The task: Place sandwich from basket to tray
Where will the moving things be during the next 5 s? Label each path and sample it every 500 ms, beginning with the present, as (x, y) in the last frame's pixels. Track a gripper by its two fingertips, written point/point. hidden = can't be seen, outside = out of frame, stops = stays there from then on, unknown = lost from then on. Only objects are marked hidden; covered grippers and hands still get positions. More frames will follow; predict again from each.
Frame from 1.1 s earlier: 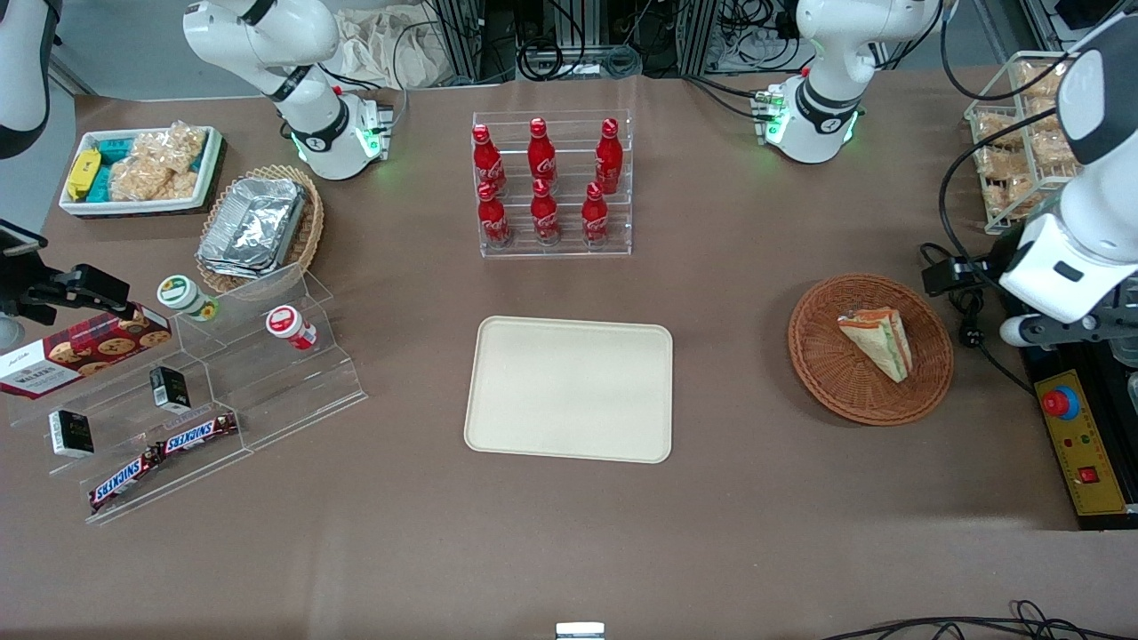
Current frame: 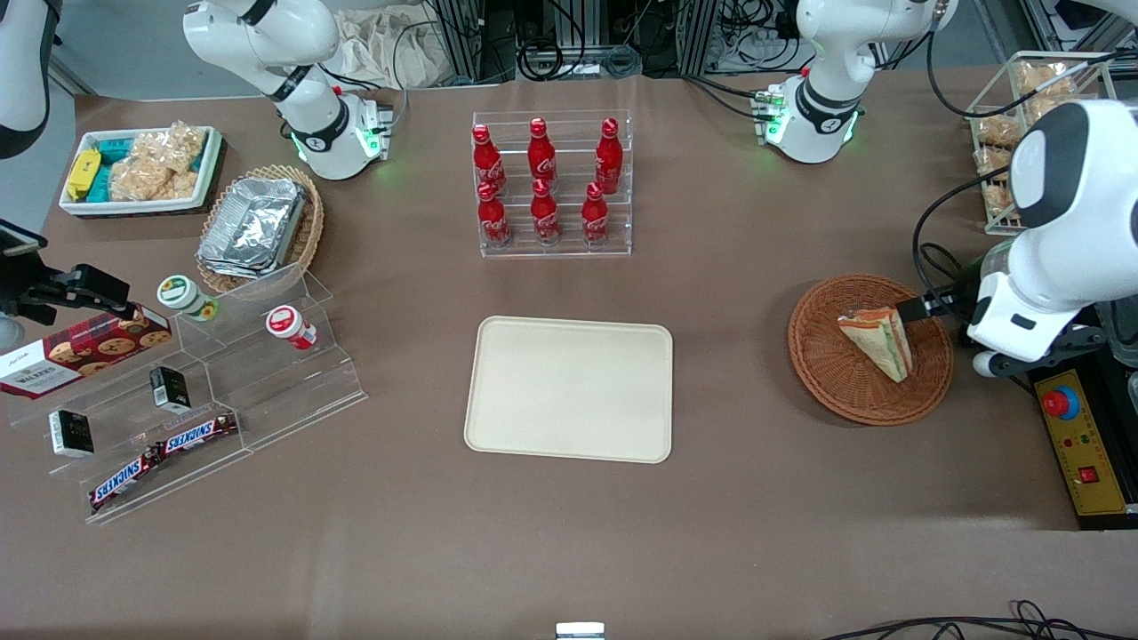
wrapped triangular sandwich: (878, 341) (878, 341) (878, 341) (878, 341) (878, 341) (880, 343) (896, 343) (904, 333) (757, 346) hidden hidden
gripper: (907, 318)/(968, 298) (893, 328)/(940, 298) (904, 332)/(942, 298) (889, 345)/(923, 313) (874, 347)/(905, 317) (873, 347)/(889, 333) (889, 345)/(899, 335) (912, 322)/(923, 316) (750, 345)/(763, 343) (653, 379)/(664, 377) (622, 386)/(632, 384)

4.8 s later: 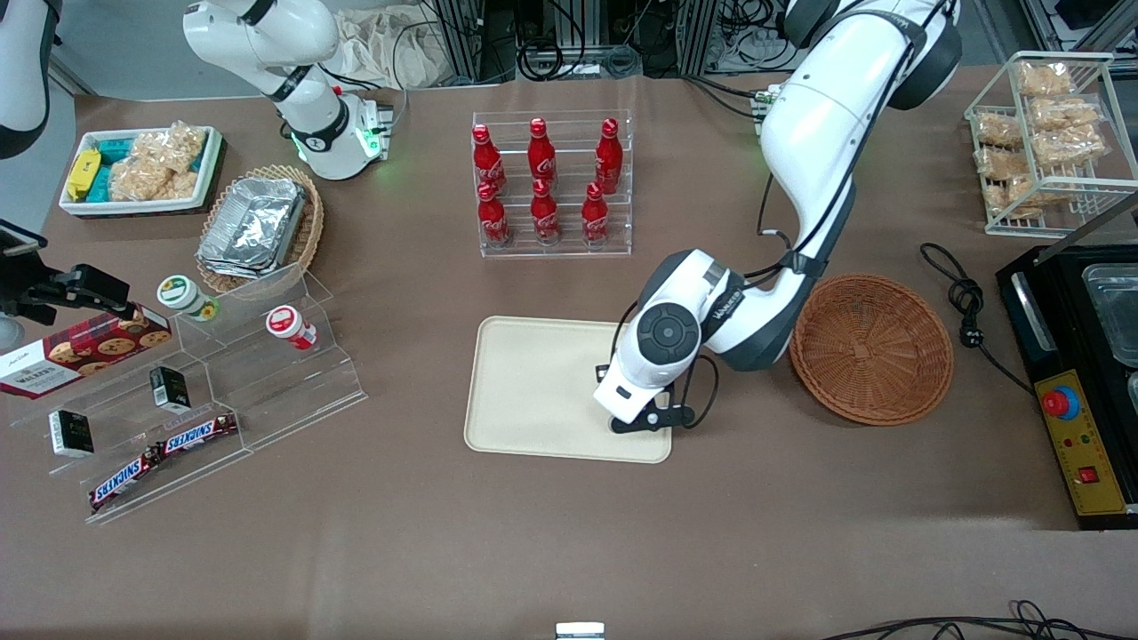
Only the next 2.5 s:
gripper: (628, 384)/(638, 382) (622, 387)/(632, 385) (626, 389)/(637, 388) (614, 395)/(660, 389) (674, 369)/(731, 357) (767, 327)/(829, 318)

